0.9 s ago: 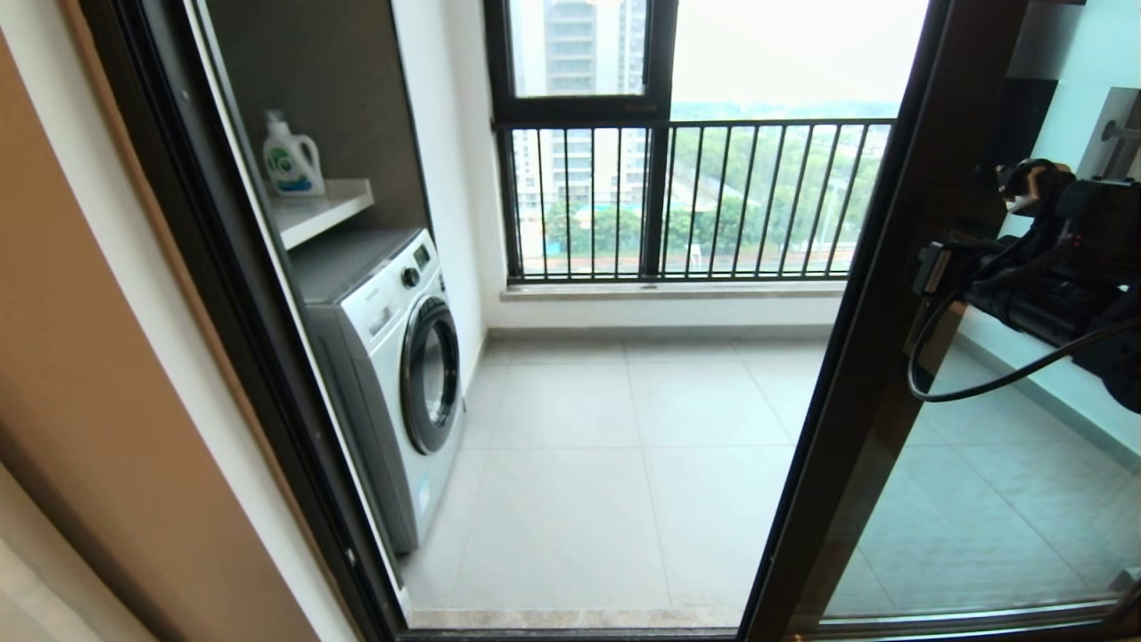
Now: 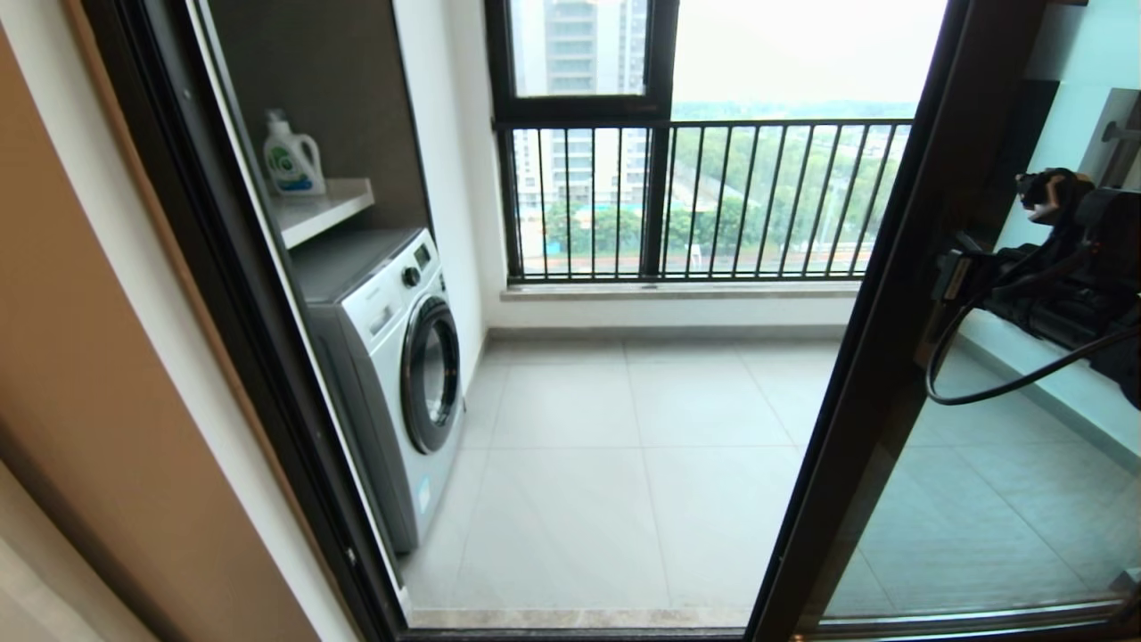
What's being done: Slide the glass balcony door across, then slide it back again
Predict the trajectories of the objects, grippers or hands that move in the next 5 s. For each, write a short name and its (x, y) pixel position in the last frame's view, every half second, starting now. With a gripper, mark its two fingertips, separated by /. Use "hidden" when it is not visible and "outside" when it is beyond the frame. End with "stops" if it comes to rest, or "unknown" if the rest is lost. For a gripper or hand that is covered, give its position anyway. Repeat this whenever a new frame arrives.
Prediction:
robot's right gripper: (923, 248)/(926, 248) (935, 253)/(938, 253) (915, 247)/(918, 247) (933, 250)/(936, 250) (944, 252)/(946, 252) (949, 252)/(952, 252) (940, 240)/(943, 240) (958, 246)/(962, 246) outside outside outside

